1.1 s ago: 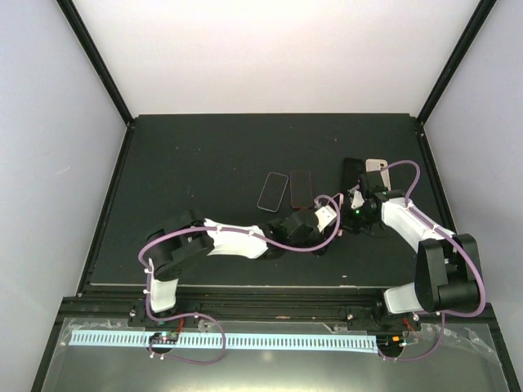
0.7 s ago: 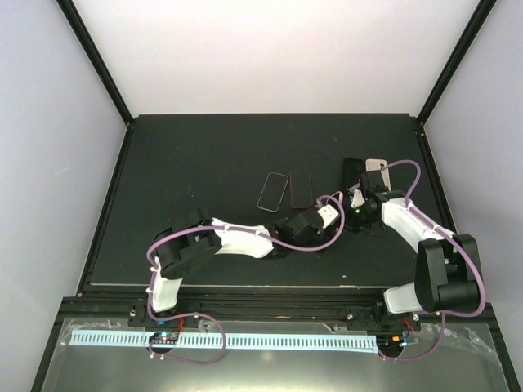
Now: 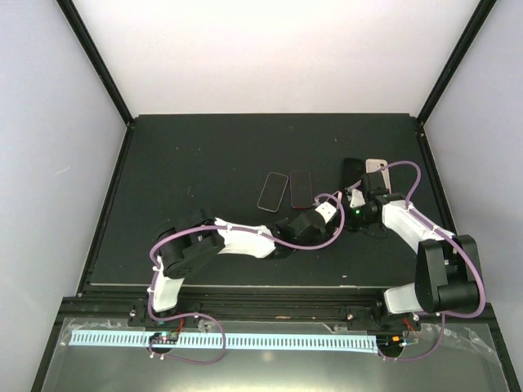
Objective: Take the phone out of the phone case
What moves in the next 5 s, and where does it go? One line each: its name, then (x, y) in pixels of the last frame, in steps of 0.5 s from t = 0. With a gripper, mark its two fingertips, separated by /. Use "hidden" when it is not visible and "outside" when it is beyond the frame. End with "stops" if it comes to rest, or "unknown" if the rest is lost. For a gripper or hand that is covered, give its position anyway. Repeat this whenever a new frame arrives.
pink phone case: (340, 211) (338, 211) (336, 206) (342, 192) (323, 192) (321, 189) (325, 185) (326, 185) (327, 185) (328, 184) (325, 171)
black phone: (338, 212) (336, 212) (325, 209) (292, 199) (254, 191) (249, 191) (251, 190) (251, 192) stops
left gripper: (335, 215)/(340, 221) (333, 216)/(338, 221) (321, 214)/(326, 218) (285, 207)/(291, 210) (245, 204)/(251, 206) (243, 204)/(251, 206) (246, 202)/(254, 205) (243, 200)/(255, 206) (240, 194)/(258, 208) (228, 190)/(259, 208) (215, 185)/(245, 198)
right gripper: (341, 212)/(342, 220) (339, 209)/(339, 217) (338, 207)/(339, 215) (347, 202)/(349, 209) (332, 203)/(335, 209) (330, 200)/(334, 205) (334, 197)/(337, 202) (334, 196)/(337, 202) (335, 196)/(338, 202) (336, 195)/(339, 201) (334, 180)/(337, 186)

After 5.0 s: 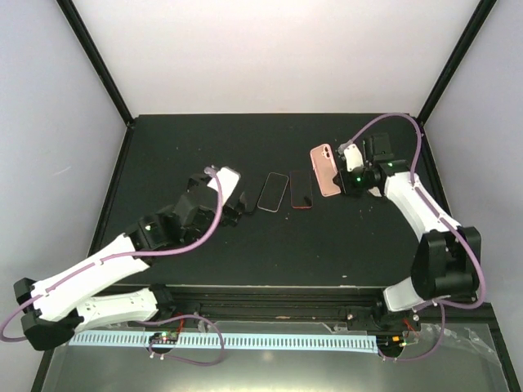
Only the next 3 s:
pink phone case: (325, 170) (324, 180) (327, 184) stops
left gripper: (214, 185)/(244, 198) (203, 183)/(236, 204) (203, 183)/(237, 204) (202, 182)/(237, 205) (185, 176)/(220, 187) (182, 174)/(217, 183) (181, 174)/(217, 182)
right gripper: (333, 179)/(337, 185) (330, 185)/(333, 189) (333, 189)/(337, 192) (353, 169)/(356, 190) (353, 176)/(359, 201) (357, 173)/(362, 199) (359, 167)/(364, 193)

